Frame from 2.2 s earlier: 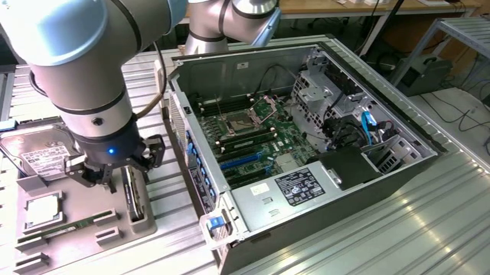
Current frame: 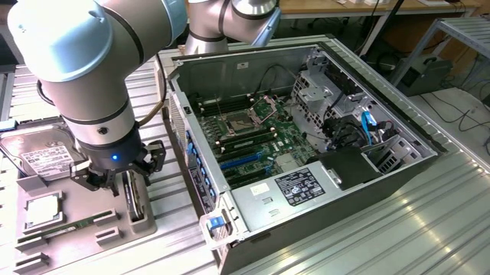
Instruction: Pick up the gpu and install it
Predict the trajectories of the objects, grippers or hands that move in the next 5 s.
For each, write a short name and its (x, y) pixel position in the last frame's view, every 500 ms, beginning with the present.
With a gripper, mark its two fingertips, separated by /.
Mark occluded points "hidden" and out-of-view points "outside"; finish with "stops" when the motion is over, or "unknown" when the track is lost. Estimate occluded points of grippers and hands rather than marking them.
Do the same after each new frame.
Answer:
gripper: (147, 183)/(118, 192) (146, 183)/(118, 192) (145, 183)/(117, 192) (145, 183)/(117, 192) (143, 184)/(120, 191) (141, 185)/(122, 191) (139, 186)/(125, 190) stops

